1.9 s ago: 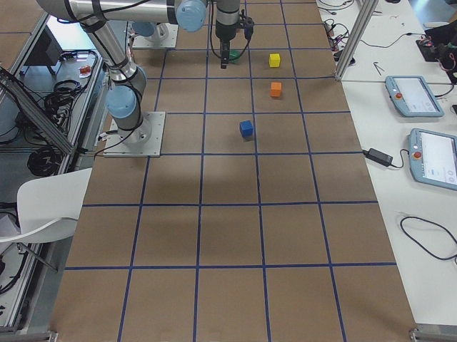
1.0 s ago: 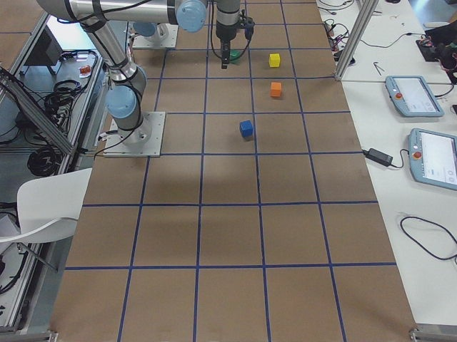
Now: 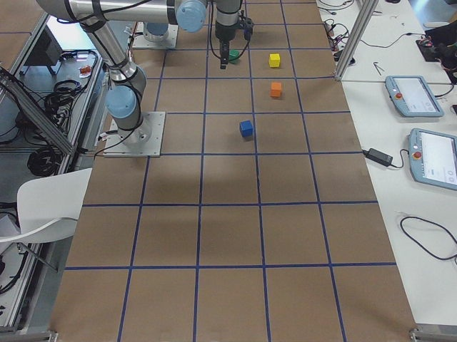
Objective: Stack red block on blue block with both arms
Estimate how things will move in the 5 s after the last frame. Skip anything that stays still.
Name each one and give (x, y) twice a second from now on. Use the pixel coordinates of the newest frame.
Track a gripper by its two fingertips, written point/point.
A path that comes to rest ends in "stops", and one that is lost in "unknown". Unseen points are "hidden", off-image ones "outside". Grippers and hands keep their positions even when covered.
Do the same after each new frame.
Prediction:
red block: hidden hidden hidden hidden (245, 58) (247, 63) (250, 70) stops
robot's left gripper: (237, 13)/(235, 20) (236, 20)/(234, 25) (239, 21)/(238, 25) (249, 25)/(248, 30) (246, 49)/(246, 54) (249, 64)/(249, 70) (256, 55)/(256, 63) (256, 21)/(255, 29) outside outside outside
robot's right gripper: (223, 53)/(223, 68) (222, 53)/(223, 68) (222, 53)/(223, 68) (222, 54)/(223, 69) (223, 54)/(223, 69) (223, 54)/(223, 69) (224, 54)/(224, 69) (226, 56)/(226, 71) (243, 61)/(244, 75) (260, 60)/(261, 74) (260, 57)/(260, 70)

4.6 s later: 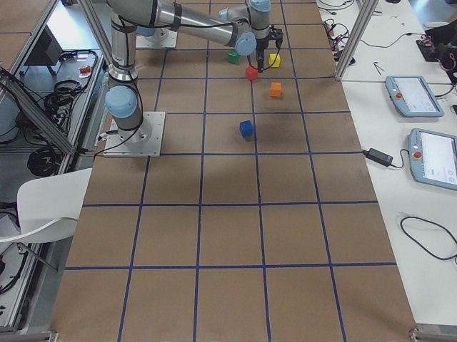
red block: (251, 73) (251, 73) (251, 73) (251, 73) (251, 73) (254, 72) (258, 71) (258, 78) (254, 95) (249, 116) (249, 120)
robot's right gripper: (260, 59)/(261, 72) (259, 56)/(260, 69) (254, 59)/(256, 71) (251, 62)/(253, 74) (250, 65)/(252, 76) (253, 70)/(254, 76) (257, 65)/(258, 72) (261, 69)/(261, 76) (250, 88)/(251, 97) (248, 109)/(250, 118) (248, 114)/(251, 122)

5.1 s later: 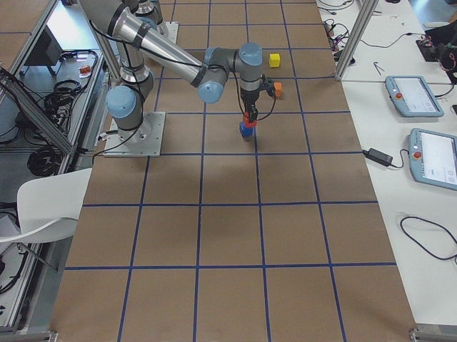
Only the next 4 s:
robot's right gripper: (248, 114)/(251, 123) (246, 115)/(249, 123) (246, 115)/(249, 123) (246, 115)/(250, 124) (246, 115)/(250, 124) (246, 114)/(250, 125) (247, 110)/(252, 124) (246, 87)/(250, 102) (244, 56)/(247, 72)

